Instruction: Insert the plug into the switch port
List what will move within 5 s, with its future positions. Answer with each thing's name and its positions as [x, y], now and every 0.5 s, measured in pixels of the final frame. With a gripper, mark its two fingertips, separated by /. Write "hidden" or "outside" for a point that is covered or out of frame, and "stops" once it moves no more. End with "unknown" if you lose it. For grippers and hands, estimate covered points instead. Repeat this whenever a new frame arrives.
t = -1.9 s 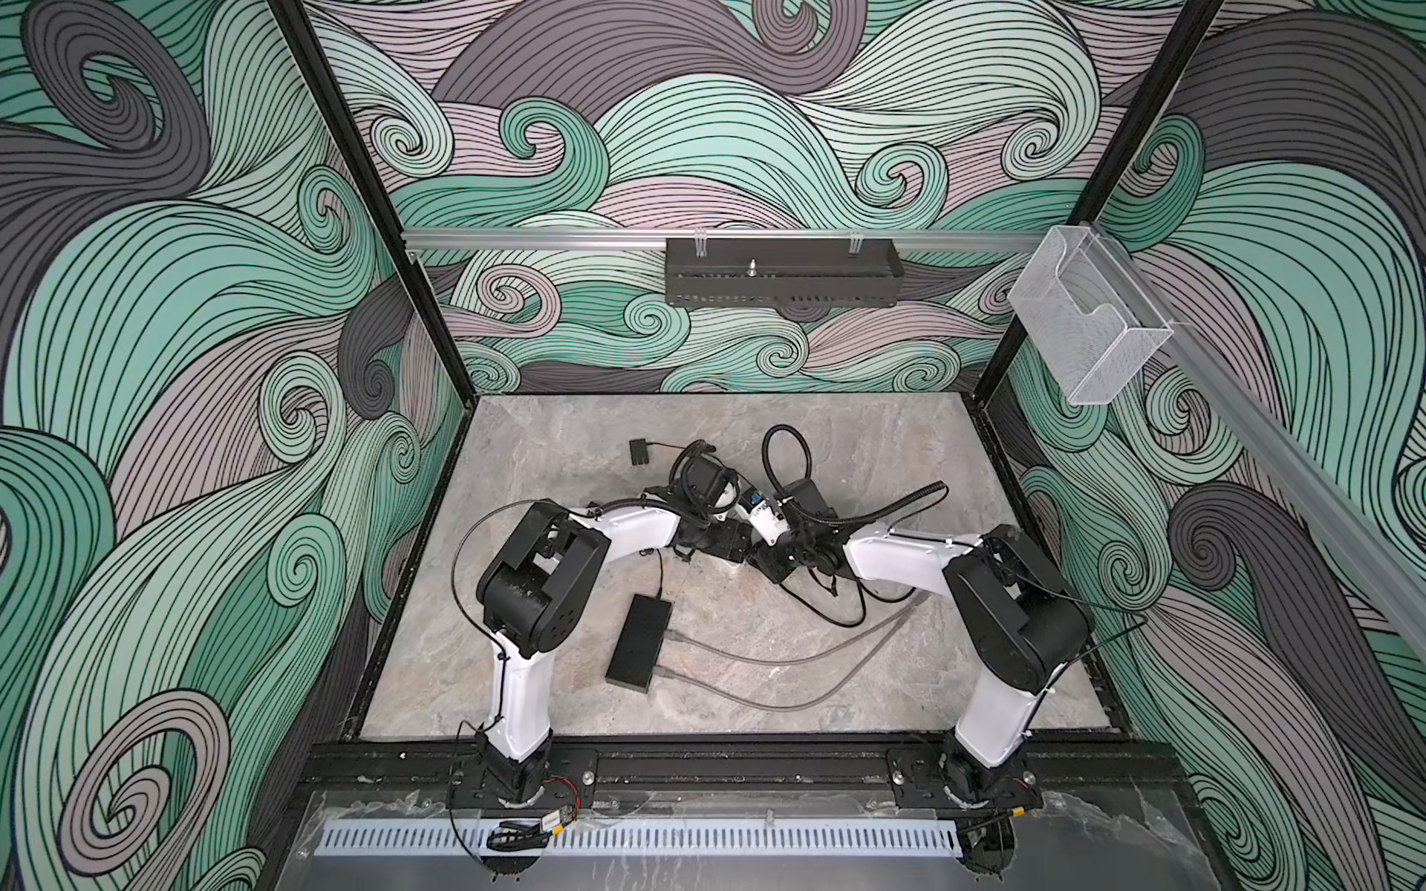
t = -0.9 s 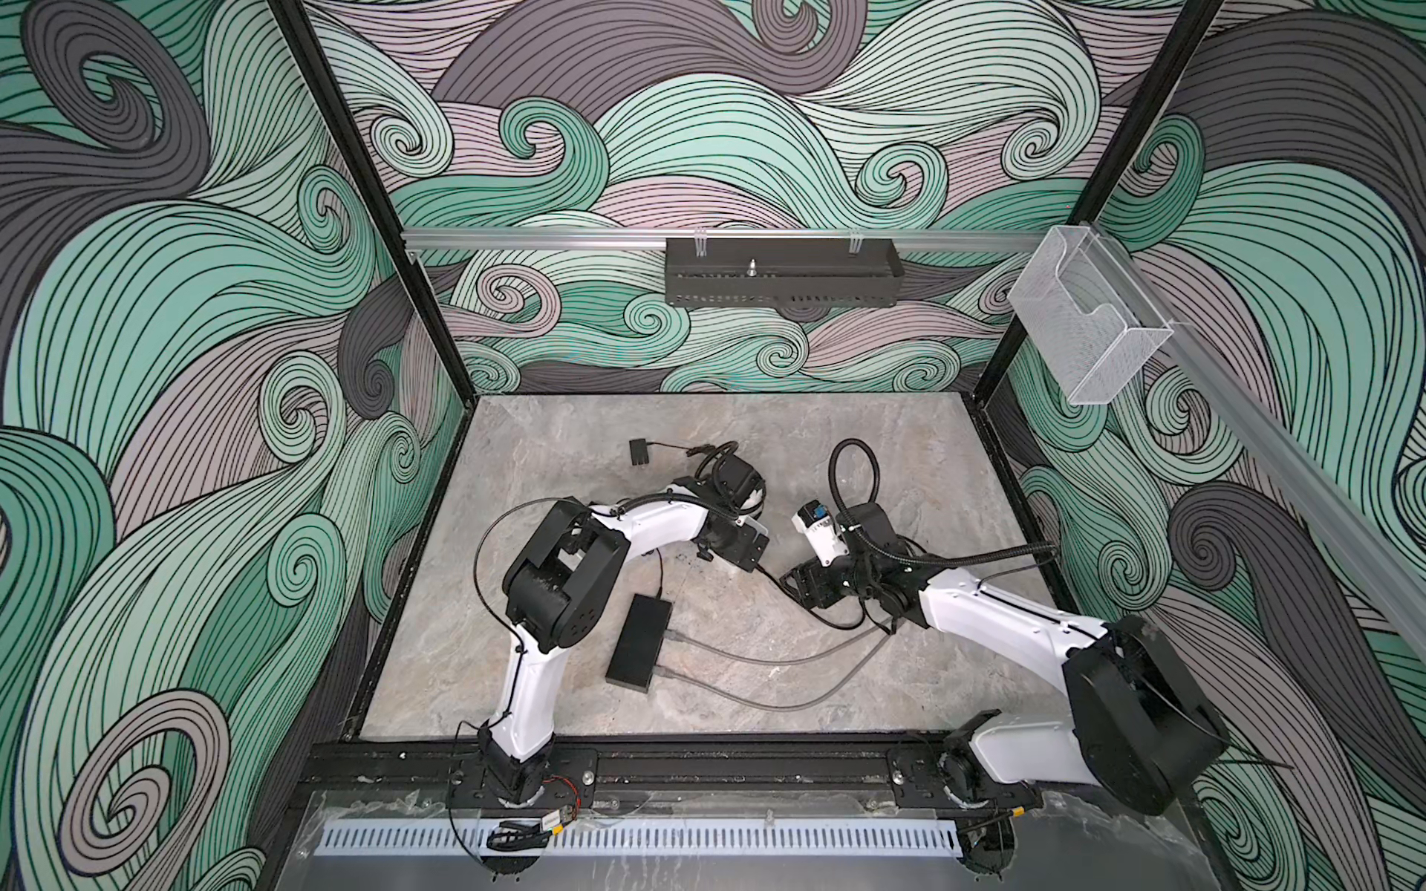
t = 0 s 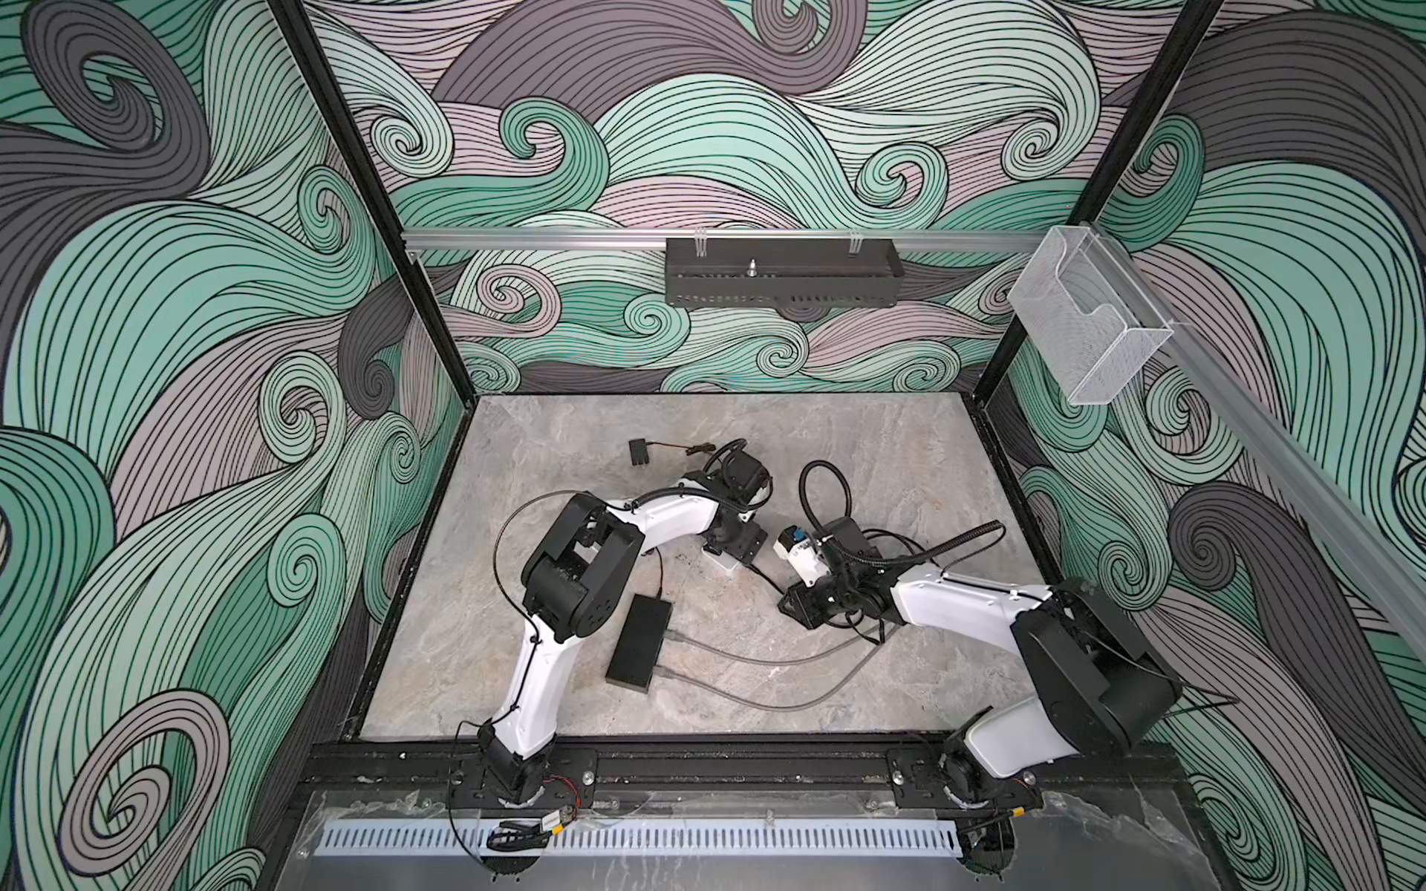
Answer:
black network cable with plug: [851, 590] [851, 590] [851, 590] [851, 590] [853, 585] [848, 556] [828, 487] stops
robot's left gripper: [715, 529]/[750, 551] [715, 527]/[746, 549] [715, 525]/[746, 548] [716, 508]/[760, 531] [736, 509]/[781, 520] [707, 524]/[748, 552] [685, 529]/[728, 556] [687, 533]/[731, 544] [686, 574]/[732, 565] [692, 557]/[737, 548] [652, 530]/[700, 515]
robot's right gripper: [780, 608]/[790, 602] [787, 601]/[789, 600] [786, 606]/[795, 600] [801, 554]/[842, 549] [844, 538]/[894, 564] [815, 488]/[851, 508] [798, 454]/[833, 471] [803, 504]/[843, 514] [777, 526]/[814, 534] [742, 546]/[774, 559] [727, 536]/[757, 550]

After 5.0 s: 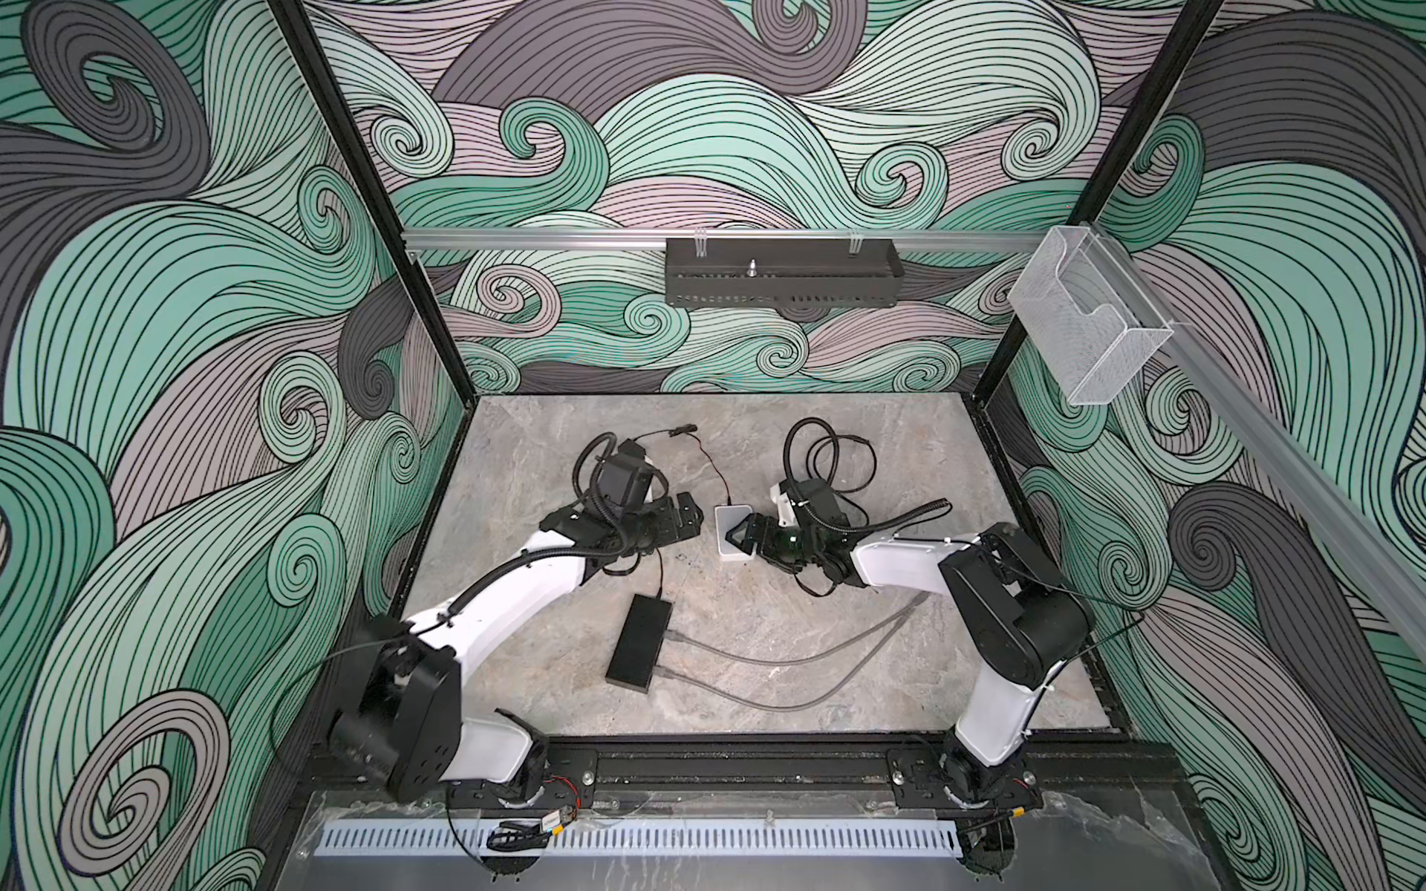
small white network switch: [733, 530] [696, 525] [682, 523] [684, 523] [684, 523] [692, 523] [700, 523] stops
black network cable with plug: [829, 479] [814, 500] [807, 526] [807, 528] [811, 532] [825, 536] [840, 540] [851, 543] stops
robot's left gripper: [652, 530]/[700, 515] [602, 523]/[653, 507] [616, 531]/[664, 515] [628, 539]/[674, 522] [630, 539]/[675, 521] [631, 538]/[676, 521] [639, 538]/[683, 520] [634, 533]/[676, 522] [591, 538]/[639, 526] [551, 496]/[606, 484] [515, 508]/[569, 495]
robot's right gripper: [727, 536]/[757, 550] [667, 527]/[693, 543] [750, 483]/[783, 498] [791, 509]/[818, 514] [816, 526]/[832, 528] [855, 535]/[868, 538] [842, 529]/[875, 535] [850, 505]/[898, 511] [892, 513]/[953, 524] [911, 510]/[975, 521] [918, 514]/[980, 523]

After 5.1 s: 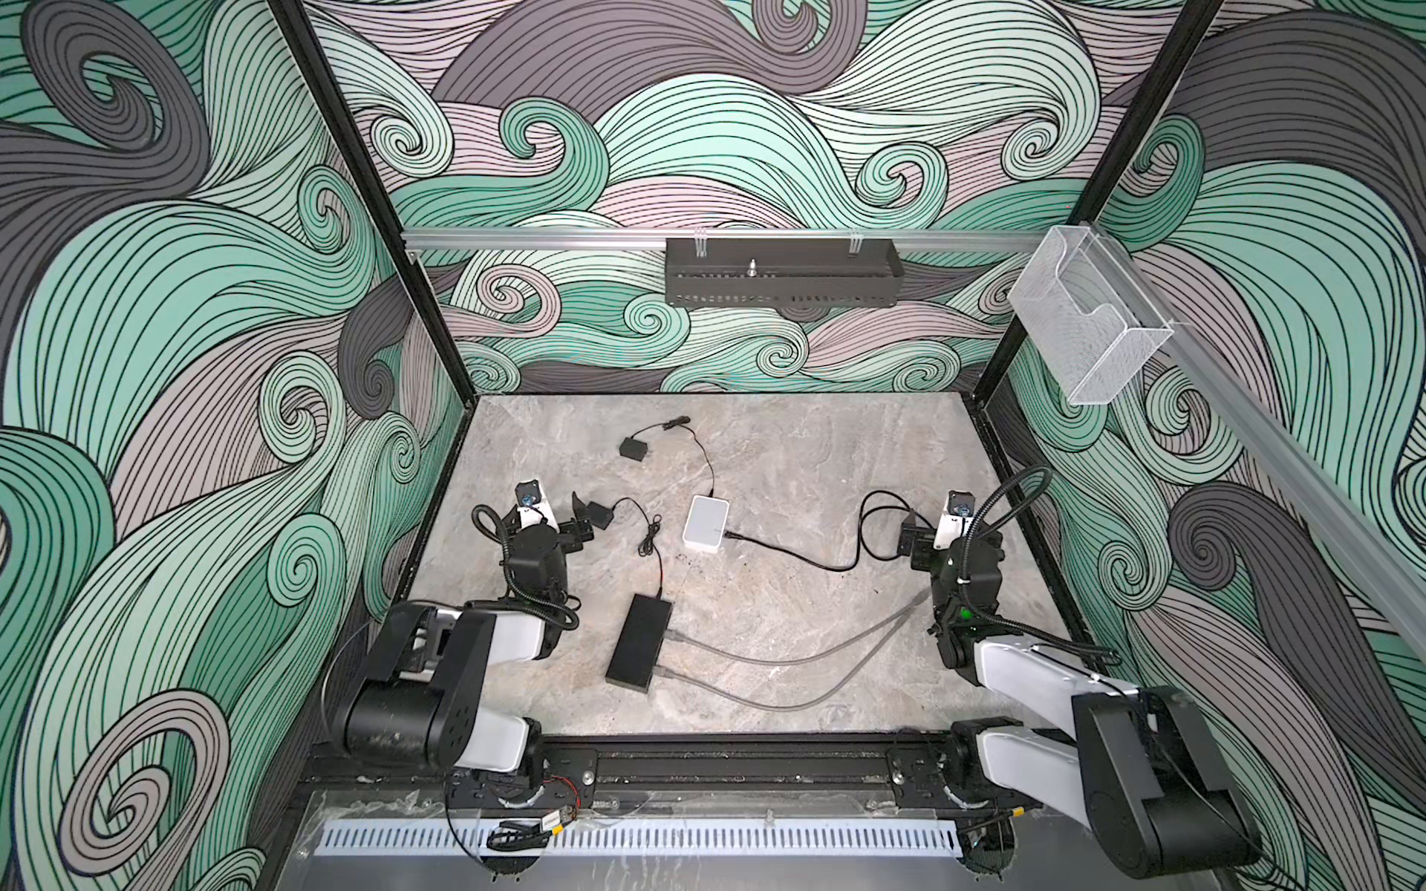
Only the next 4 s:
robot's left gripper: [517, 508]/[571, 496] [505, 496]/[563, 483] [498, 512]/[556, 499] [489, 519]/[548, 502] [492, 530]/[548, 514] [499, 512]/[553, 500] [521, 514]/[573, 510] stops
robot's right gripper: [914, 512]/[975, 519] [899, 520]/[958, 524] [887, 508]/[943, 511] [887, 504]/[942, 507] stops

